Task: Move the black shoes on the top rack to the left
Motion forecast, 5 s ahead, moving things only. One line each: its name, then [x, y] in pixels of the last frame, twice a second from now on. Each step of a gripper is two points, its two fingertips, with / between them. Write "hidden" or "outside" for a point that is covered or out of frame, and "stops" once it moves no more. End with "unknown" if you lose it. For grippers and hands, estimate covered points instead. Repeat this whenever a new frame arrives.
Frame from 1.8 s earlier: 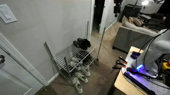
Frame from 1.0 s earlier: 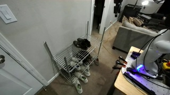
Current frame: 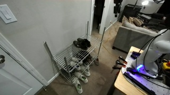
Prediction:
gripper: [119, 13]/[116, 17] [117, 13]/[113, 17] [110, 18]/[106, 22] [105, 22]/[101, 25] [105, 23]/[100, 26] [105, 23]/[101, 27] [104, 25]/[99, 28] [100, 33]/[96, 36] [95, 37]/[91, 40] [93, 39]/[90, 42] [93, 39]/[90, 42]

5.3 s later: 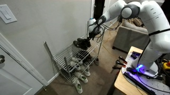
black sneaker with white logo: [80, 45] [80, 45] [80, 45] [80, 45] [80, 45] [79, 45] [79, 44] [78, 44] [76, 44] [74, 44] [70, 51]
black sneaker: [84, 42] [84, 42] [84, 42] [84, 42] [84, 42] [84, 42] [83, 42] [82, 41] [80, 41] [78, 41] [74, 49]
gripper: [93, 40]/[89, 42] [89, 41]/[86, 43] [88, 41]/[84, 43] [87, 43]/[84, 45] [87, 44]/[83, 46] [85, 44]/[84, 45] [85, 44]/[84, 45] [82, 42]/[81, 42] [81, 40]/[80, 41] [79, 42]/[78, 43] [76, 49]/[75, 49]

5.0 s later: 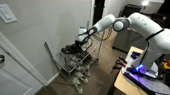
black sneaker with white logo: [70, 51] [70, 56] [69, 58] [68, 60] stops
black sneaker: [74, 49] [74, 53] [73, 54] stops
gripper: [76, 49]/[75, 49] [76, 53]/[75, 54] [74, 55]/[73, 56] [74, 56]/[72, 57] [74, 54]/[71, 55] [74, 50]/[71, 50] [75, 45]/[72, 45] [79, 40]/[75, 41] [84, 39]/[80, 40] stops

